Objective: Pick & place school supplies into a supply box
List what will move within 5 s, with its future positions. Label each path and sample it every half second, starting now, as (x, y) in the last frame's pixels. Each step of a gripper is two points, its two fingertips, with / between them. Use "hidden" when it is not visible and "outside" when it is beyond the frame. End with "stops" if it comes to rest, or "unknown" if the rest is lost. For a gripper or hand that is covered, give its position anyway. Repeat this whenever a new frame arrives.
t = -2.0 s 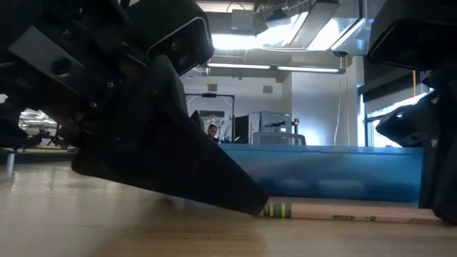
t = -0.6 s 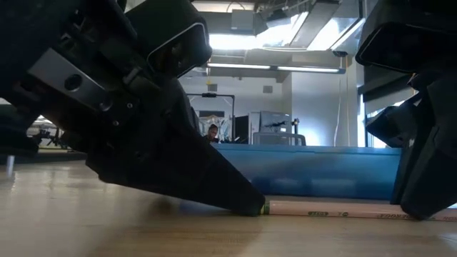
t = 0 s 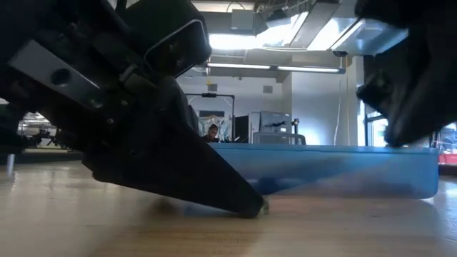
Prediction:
wooden pencil: (371, 182) (361, 177) (308, 126) hidden hidden hidden hidden hidden hidden hidden hidden
blue plastic supply box: (312, 171) (312, 171) (312, 171) (312, 171) (312, 171) (312, 171) (312, 171) (311, 171) (295, 171) (292, 165) (294, 158)
robot's left gripper: (250, 219)/(250, 219) (251, 184)/(251, 184) (230, 117)/(230, 117) (235, 143)/(236, 142) (238, 111)/(241, 107) (249, 120)/(250, 117) (252, 131)/(252, 131) (240, 158)/(240, 158) (232, 166)/(232, 166) (239, 170)/(239, 170) (239, 170)/(239, 170)
robot's right gripper: (401, 139)/(392, 143) (408, 99)/(399, 105) (401, 0)/(394, 8) (387, 41)/(382, 45) (398, 111)/(395, 110) (383, 151)/(381, 151) (362, 158)/(360, 158) (357, 157)/(354, 159) (360, 173)/(359, 174) (346, 169)/(343, 166) (327, 143)/(320, 134)

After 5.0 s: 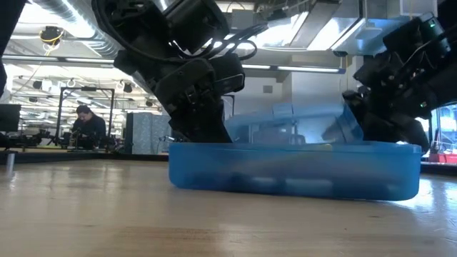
blue plastic supply box: (294, 158) (295, 145) (292, 138) (293, 131) (301, 127) (302, 123) (298, 122) (291, 122) (284, 123) (279, 123) (279, 123)
robot's left gripper: (239, 170)/(239, 170) (242, 168)/(242, 168) (244, 166)/(244, 166) (252, 158)/(252, 158) (266, 139)/(266, 139) (289, 108)/(289, 108) (288, 107)/(288, 107) (290, 101)/(290, 101) (290, 98)/(290, 98) (290, 99)/(290, 99) (277, 110)/(277, 110)
robot's right gripper: (329, 145)/(321, 136) (318, 123)/(311, 113) (331, 117)/(317, 111) (325, 79)/(308, 79) (337, 77)/(316, 81) (338, 77)/(316, 80) (336, 70)/(315, 74) stops

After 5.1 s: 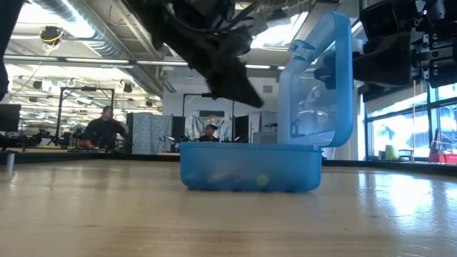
blue plastic supply box: (279, 123) (272, 123) (253, 142) (253, 151) (253, 160) (261, 160) (269, 160) (275, 161) (275, 161) (267, 160) (261, 160)
robot's left gripper: (265, 105)/(265, 105) (220, 130)/(220, 130) (172, 147)/(172, 147) (197, 139)/(197, 139) (194, 150)/(194, 150) stops
robot's right gripper: (335, 65)/(314, 70) (303, 61)/(288, 66) (246, 101)/(241, 105) (236, 127)/(232, 129) (240, 136)/(237, 137) (243, 139)/(239, 140) (251, 147)/(245, 147) (257, 147)/(248, 148) (255, 147)/(246, 147) (254, 145)/(245, 146) (247, 144)/(241, 144)

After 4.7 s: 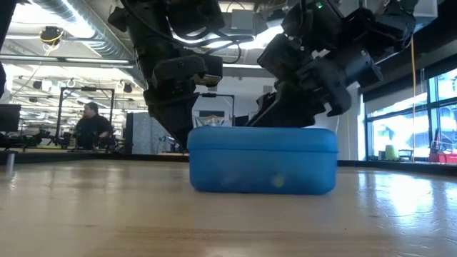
blue plastic supply box: (263, 160) (260, 160) (280, 160) stops
robot's left gripper: (191, 151)/(191, 151) (191, 151)/(191, 151) (200, 123)/(200, 123) (188, 79)/(188, 79) (154, 99)/(154, 98) (149, 86)/(149, 85) (136, 86)/(136, 86) (130, 88)/(130, 88) (120, 69)/(120, 69) (120, 58)/(120, 58) (130, 74)/(130, 73)
robot's right gripper: (250, 143)/(242, 144) (248, 144)/(241, 144) (254, 84)/(245, 91) (326, 50)/(309, 59) (372, 95)/(354, 103) (372, 72)/(354, 84) (362, 64)/(349, 76) (370, 55)/(356, 67) (372, 49)/(359, 60) (356, 64)/(350, 72) (356, 64)/(351, 72)

